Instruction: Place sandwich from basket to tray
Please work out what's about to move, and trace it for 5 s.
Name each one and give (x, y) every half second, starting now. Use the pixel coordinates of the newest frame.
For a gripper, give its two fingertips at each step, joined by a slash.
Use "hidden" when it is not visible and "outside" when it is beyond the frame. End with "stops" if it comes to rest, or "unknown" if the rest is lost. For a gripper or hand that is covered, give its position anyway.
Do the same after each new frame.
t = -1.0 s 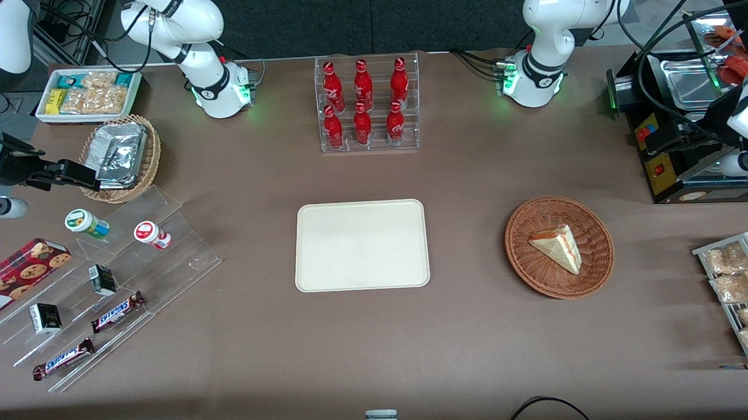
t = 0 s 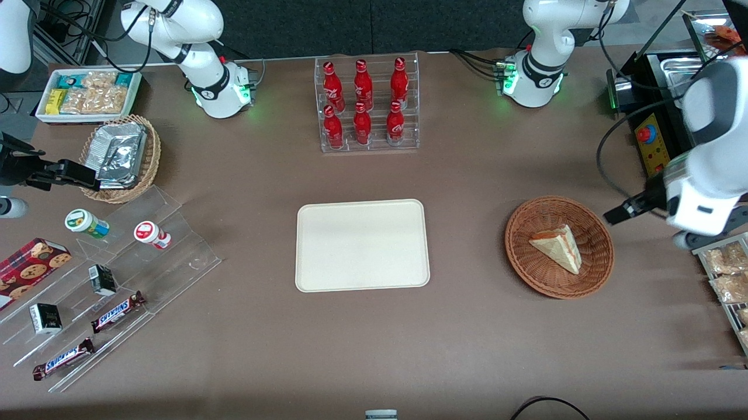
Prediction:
triangular sandwich: (560, 247) (560, 247) (560, 247) (560, 247) (559, 248) (554, 245) (531, 231) (461, 230) (402, 235) (382, 237) (380, 238)
gripper: (607, 220)/(641, 201) (576, 249)/(594, 223) (563, 249)/(578, 224) (557, 249)/(572, 225) (553, 252)/(566, 230) (555, 244)/(559, 237) (531, 223)/(537, 218) (449, 212)/(457, 209) (392, 222)/(399, 221) (378, 226)/(384, 226) (369, 230)/(387, 229)

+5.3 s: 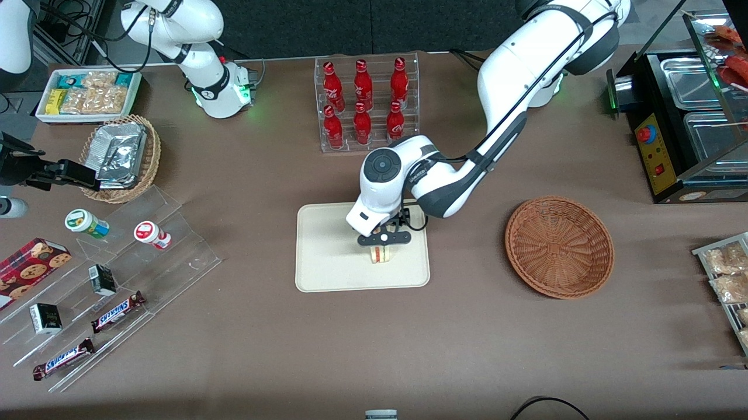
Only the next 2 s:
gripper: (365, 231)/(395, 229) (383, 231)/(418, 223) (461, 217)/(498, 197) (574, 175)/(620, 157) (653, 137)/(703, 128)

